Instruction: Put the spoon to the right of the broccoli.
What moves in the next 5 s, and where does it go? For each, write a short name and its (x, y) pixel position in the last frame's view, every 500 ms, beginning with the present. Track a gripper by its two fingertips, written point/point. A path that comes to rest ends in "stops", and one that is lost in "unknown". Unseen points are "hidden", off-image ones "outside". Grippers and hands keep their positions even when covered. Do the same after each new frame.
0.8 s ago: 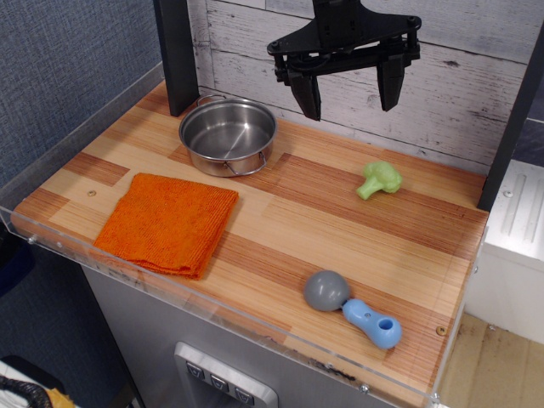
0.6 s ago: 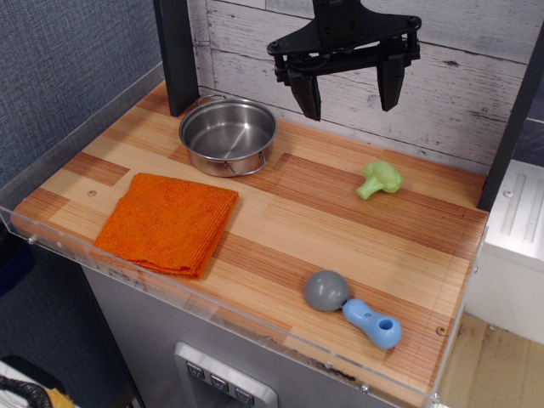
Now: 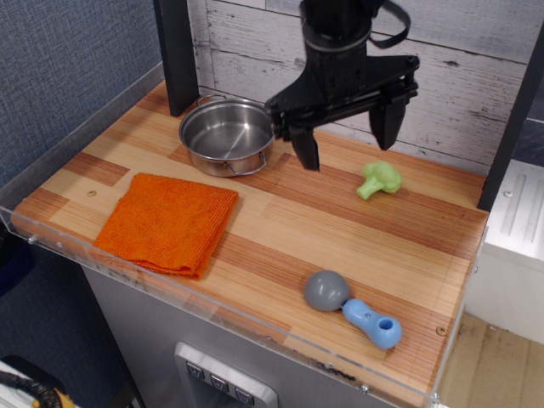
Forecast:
gray spoon with blue handle: (350, 308) (350, 308) (350, 308) (350, 308) (347, 307) (342, 302) (340, 262) (372, 214) (405, 200) (414, 204) (423, 200)
black robot gripper: (314, 170)/(385, 149) (333, 235)/(396, 196) (352, 292)/(413, 248) (358, 342)/(419, 299) (361, 352)/(409, 320) (361, 348)/(397, 325) (354, 307)/(393, 289) (363, 255)/(406, 252) (378, 236)/(420, 242) (385, 234)/(423, 242) (397, 229)/(434, 237)

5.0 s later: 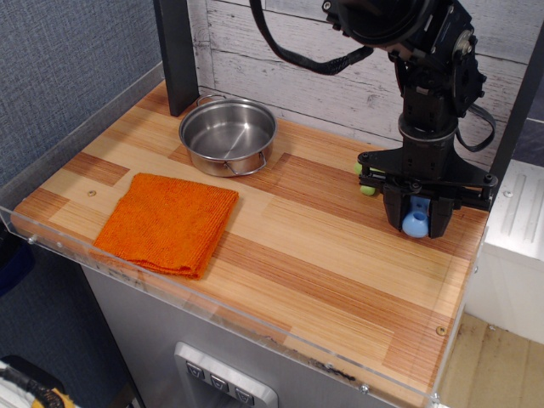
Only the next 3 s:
gray spoon with blue handle: (423, 200) (431, 219) (432, 212) stops
black robot gripper: (397, 229)/(434, 237) (407, 248)/(445, 255) (408, 241)/(451, 247) (393, 232)/(458, 245) (397, 203)/(468, 215) (410, 183)/(490, 198) (412, 178)/(494, 194)

